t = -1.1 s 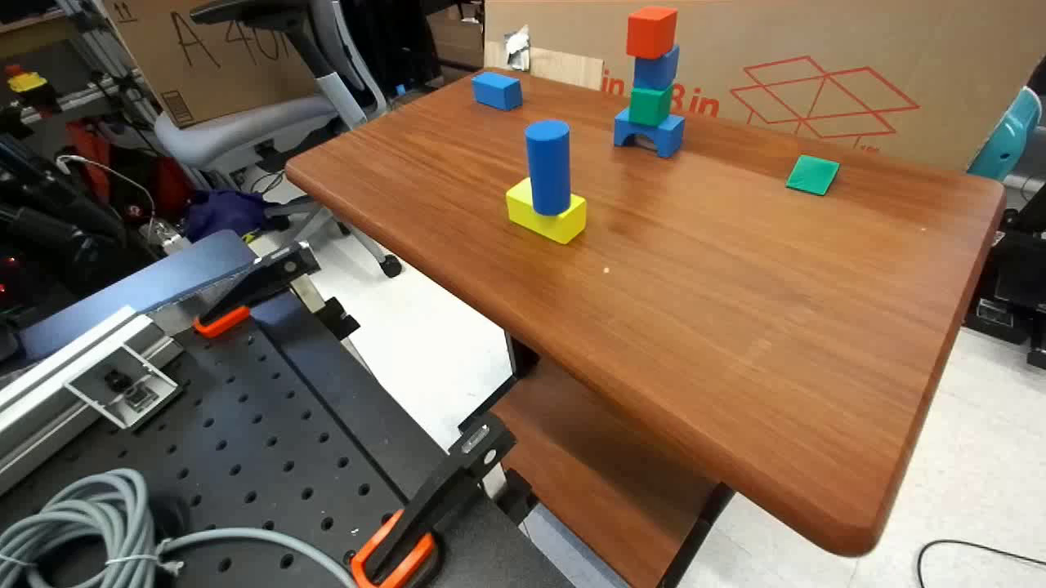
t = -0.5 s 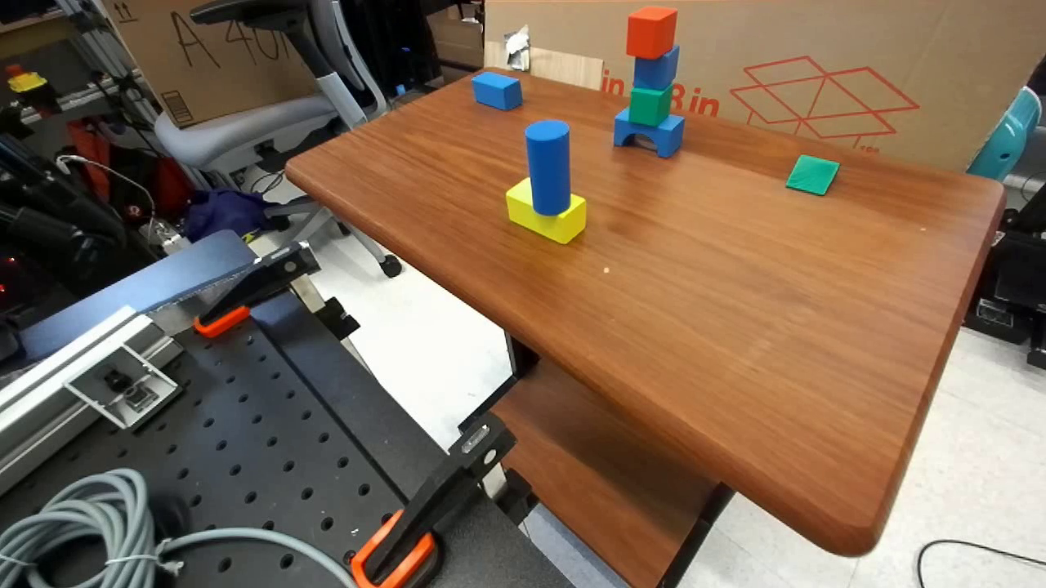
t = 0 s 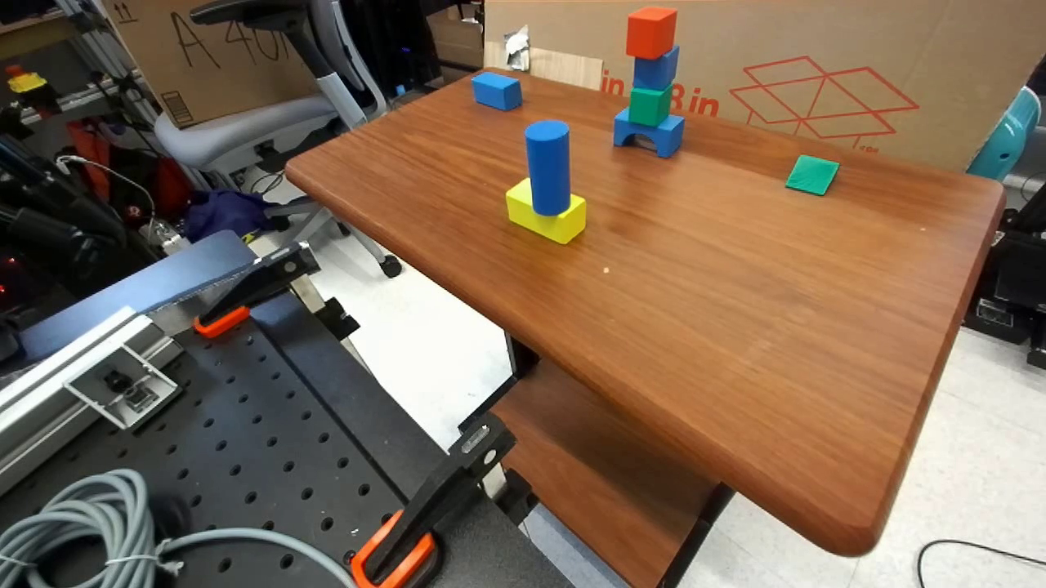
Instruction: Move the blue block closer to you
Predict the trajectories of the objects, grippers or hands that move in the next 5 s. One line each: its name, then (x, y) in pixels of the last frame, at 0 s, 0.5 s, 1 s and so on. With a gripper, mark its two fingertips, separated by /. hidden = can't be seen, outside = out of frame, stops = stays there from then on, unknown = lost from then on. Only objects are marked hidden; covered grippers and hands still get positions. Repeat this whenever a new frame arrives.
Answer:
blue rectangular block: (497, 91) (497, 91) (497, 91) (497, 91) (497, 91) (497, 91) (497, 91) (497, 91) (497, 91) (495, 84) (498, 62)
gripper: outside outside (378, 48)/(317, 33) (461, 69)/(409, 58) (495, 72)/(448, 59) (507, 83)/(462, 68) (507, 67)/(464, 52) (504, 88)/(462, 74) (514, 93)/(473, 81) (506, 99)/(478, 91) (521, 60)/(489, 53)

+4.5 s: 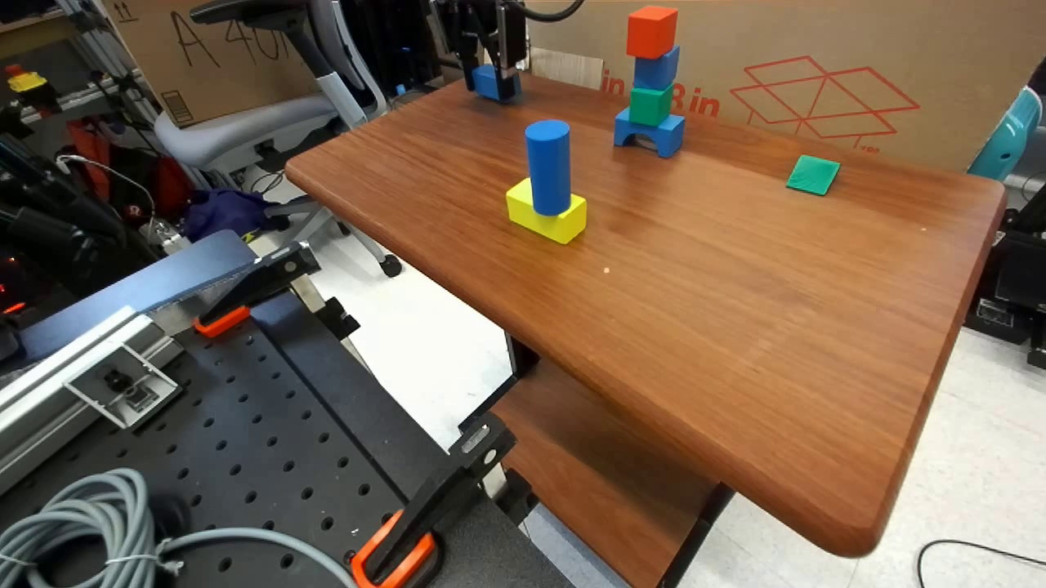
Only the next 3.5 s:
blue rectangular block: (495, 83) (499, 61) (496, 46) (457, 87) (437, 125) (434, 158) (435, 175) (438, 180)
gripper: (507, 98)/(478, 90) (521, 57)/(489, 49) (513, 64)/(478, 54) (469, 104)/(434, 93) (445, 146)/(407, 137) (449, 177)/(411, 166) (449, 192)/(408, 180) (481, 178)/(424, 163)

